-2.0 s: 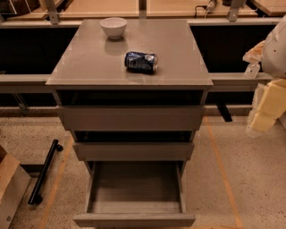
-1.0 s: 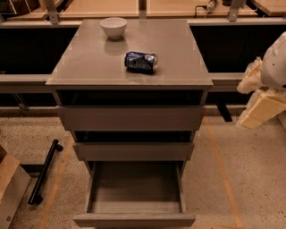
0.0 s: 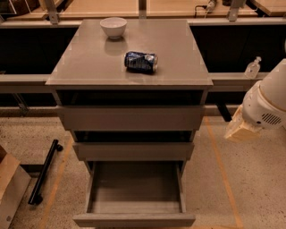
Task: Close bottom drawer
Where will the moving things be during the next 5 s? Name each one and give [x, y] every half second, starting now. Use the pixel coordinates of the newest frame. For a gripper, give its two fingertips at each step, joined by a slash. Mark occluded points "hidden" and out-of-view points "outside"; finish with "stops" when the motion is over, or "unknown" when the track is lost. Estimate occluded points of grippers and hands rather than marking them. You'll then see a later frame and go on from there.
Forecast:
robot gripper with yellow fingers: [228, 129]/[227, 138] [222, 134]/[220, 142] [210, 143]/[208, 150] [195, 155]/[194, 160] [190, 161]/[188, 167] [189, 170]/[188, 175] [189, 186]/[188, 191] [184, 197]/[183, 202] [180, 205]/[179, 210] [177, 209]/[176, 214] [176, 212]/[174, 217]

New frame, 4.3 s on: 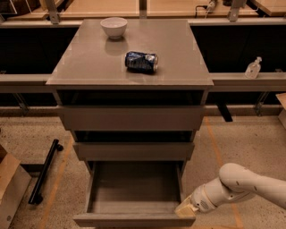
grey bottom drawer: [135, 193] [135, 193] [135, 193] [135, 193] [135, 193] [135, 193] [135, 193] [135, 190] [135, 187] [135, 183] [135, 174]
robot gripper with yellow fingers: [177, 208]/[176, 213] [176, 211]/[175, 216] [175, 214]/[173, 219] [174, 216]/[172, 221] [172, 217]/[171, 222] [174, 220]/[172, 224] [174, 222]/[172, 226] [171, 217]/[170, 222] [170, 214]/[168, 218] [169, 209]/[167, 213] [166, 196]/[165, 200]

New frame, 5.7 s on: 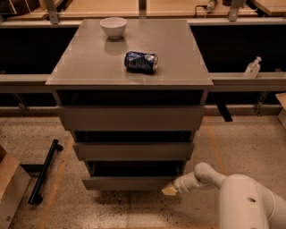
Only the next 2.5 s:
robot gripper with yellow fingers: [164, 188]/[163, 192] [164, 183]/[163, 187] [164, 179]/[163, 182] [163, 180]/[162, 183] [163, 179]/[160, 186] [163, 178]/[159, 188]

